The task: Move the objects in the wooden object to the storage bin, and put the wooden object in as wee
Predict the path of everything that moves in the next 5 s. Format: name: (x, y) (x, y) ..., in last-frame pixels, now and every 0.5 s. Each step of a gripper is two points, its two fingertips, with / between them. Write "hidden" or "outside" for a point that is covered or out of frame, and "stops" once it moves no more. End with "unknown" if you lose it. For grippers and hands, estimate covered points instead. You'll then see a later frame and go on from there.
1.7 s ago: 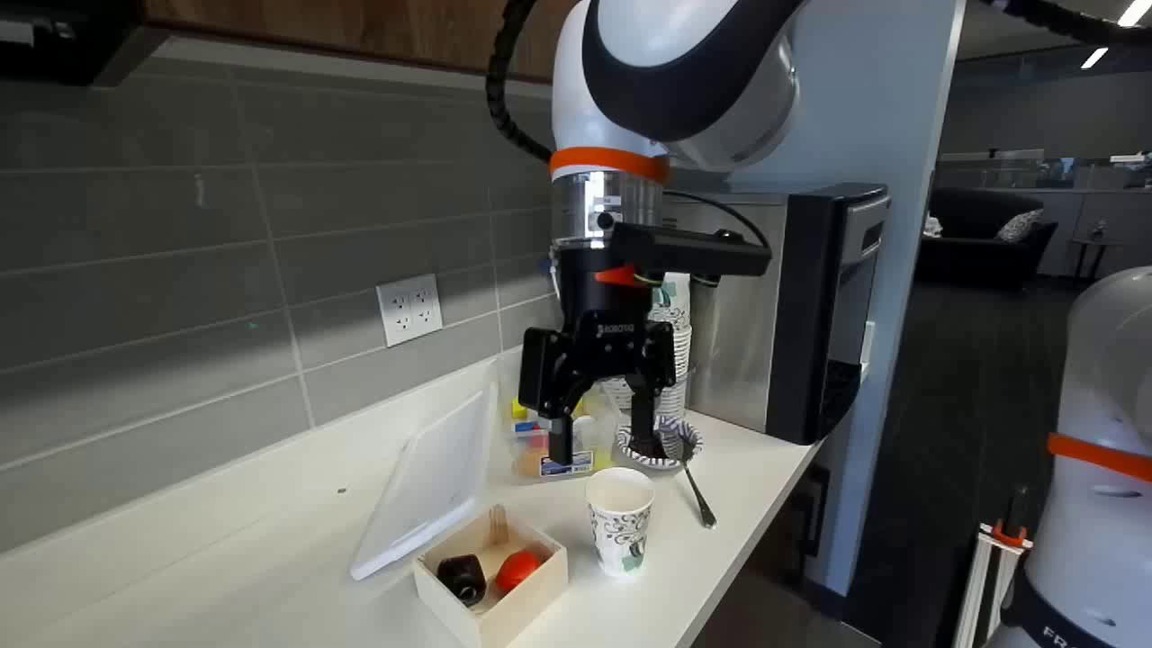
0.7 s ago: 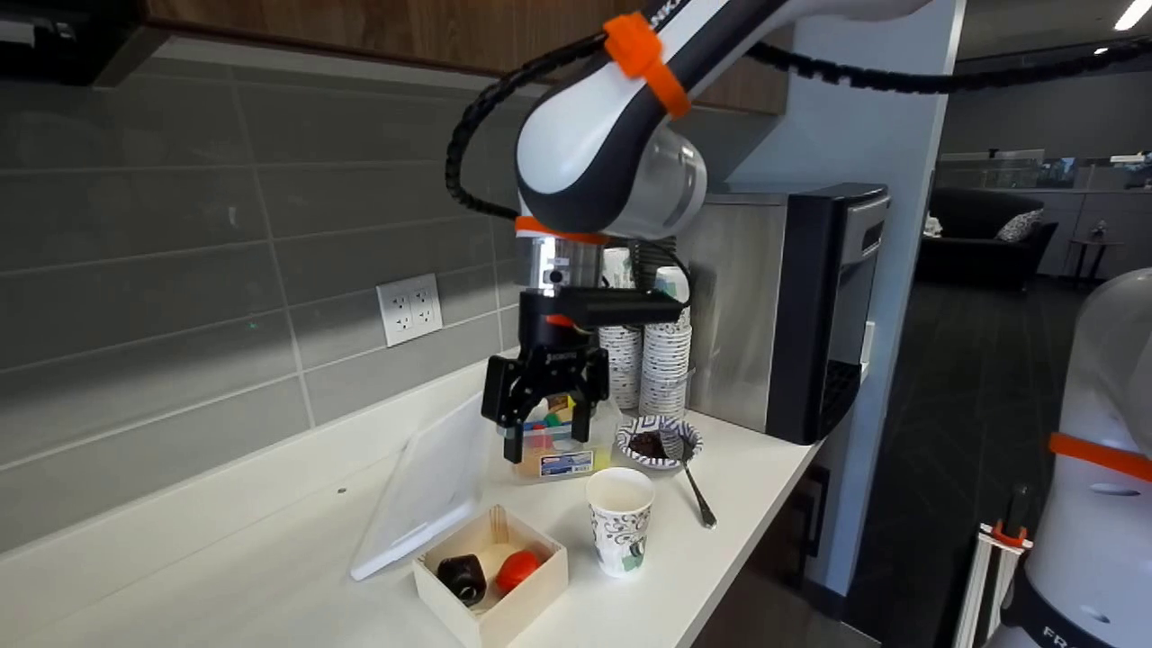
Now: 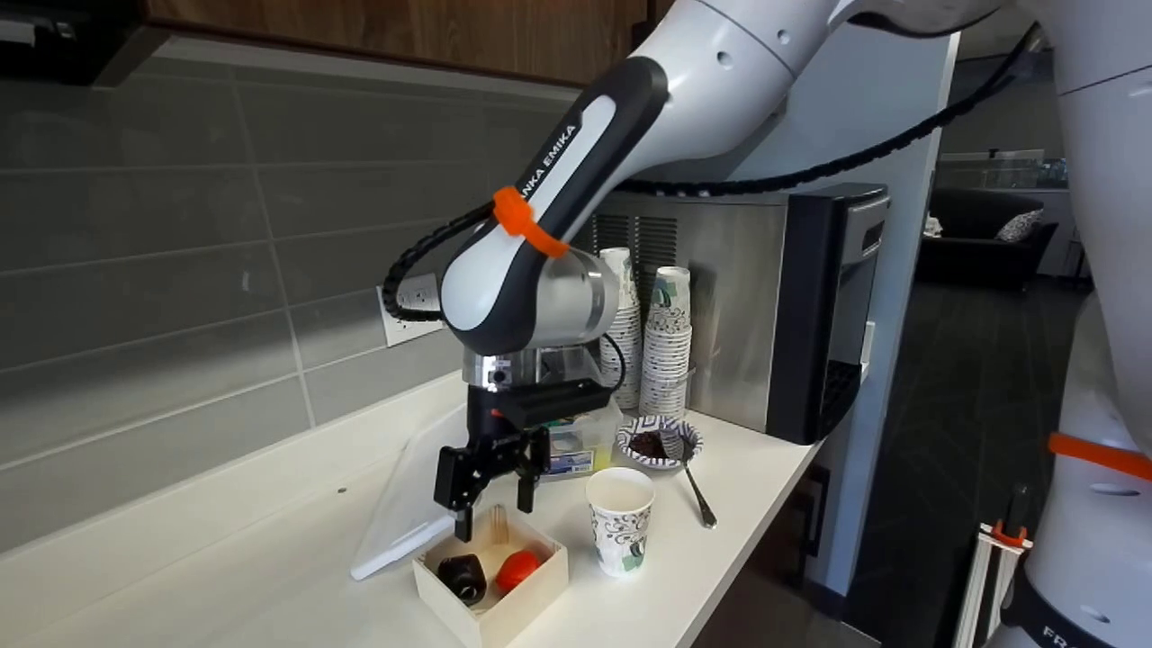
black object: (461, 580) (461, 580) (463, 580) (462, 577) (475, 537) (514, 454) (569, 362) (588, 340) (574, 379) (560, 443) (560, 443)
gripper: (524, 510)/(469, 537) (505, 534)/(450, 561) (493, 556)/(449, 577) (474, 565)/(452, 575) (480, 538)/(460, 546) (526, 443)/(504, 449) (584, 347)/(565, 349) (606, 328)/(590, 330) (576, 360)/(559, 364) (568, 364)/(527, 375) (508, 397)/(458, 417)

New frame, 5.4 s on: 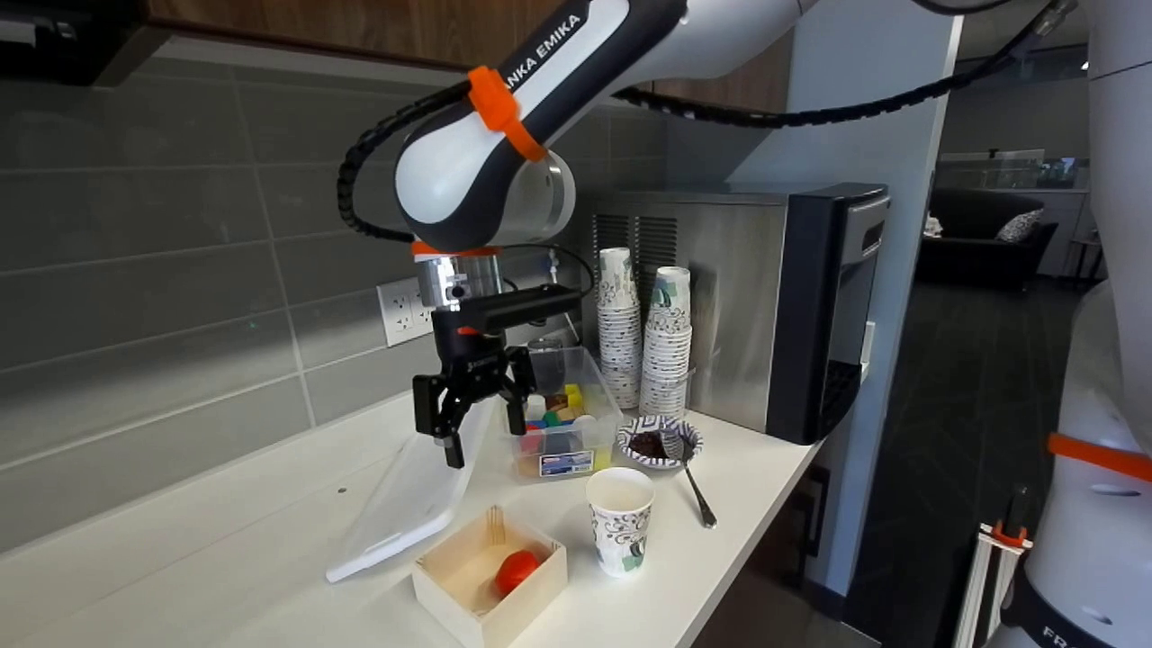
red round object: (518, 574) (518, 574) (518, 574) (520, 574) (515, 580) (503, 577) (482, 510) (512, 401) (551, 349) (558, 356) (558, 396)
gripper: (518, 433)/(462, 463) (539, 487)/(483, 523) (535, 533)/(480, 572) (530, 546)/(476, 586) (534, 562)/(492, 595) (521, 573)/(500, 590) (493, 511)/(471, 523) (520, 381)/(499, 388) (567, 340)/(549, 346) (567, 351)/(551, 357) (566, 355)/(529, 369)

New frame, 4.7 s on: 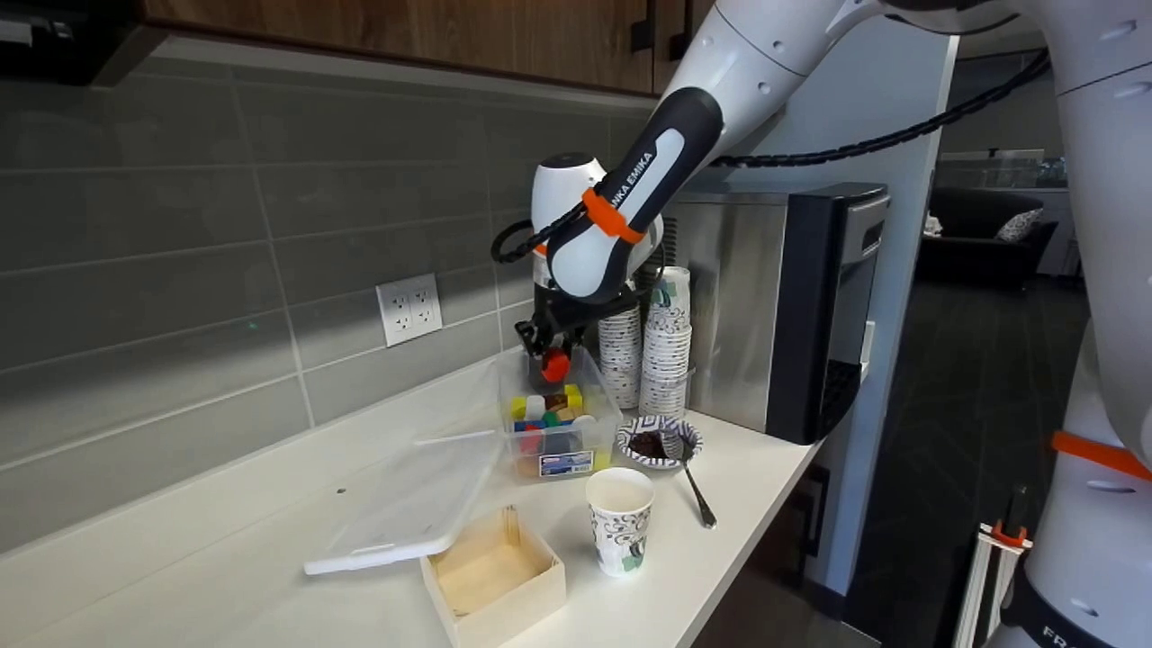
red round object: (554, 365) (559, 411) (562, 432) (562, 432) (562, 432) (562, 432) (562, 432) (562, 432) (562, 432) hidden hidden
wooden box: (493, 580) (493, 580) (493, 580) (493, 580) (491, 581) (487, 584) (483, 586) (491, 566) (506, 502) (523, 414) (536, 383)
clear plastic lid: (410, 502) (410, 502) (410, 502) (410, 502) (408, 502) (403, 502) (397, 502) (399, 514) (401, 524) stops
gripper: (565, 358)/(544, 366) (558, 353)/(516, 370) (523, 392)/(474, 413) (543, 450)/(491, 477) (552, 499)/(495, 526) (543, 525)/(498, 548) (525, 545)/(512, 552) (523, 543)/(518, 547) (543, 474)/(538, 477) (556, 368)/(551, 369) (568, 333)/(563, 333)

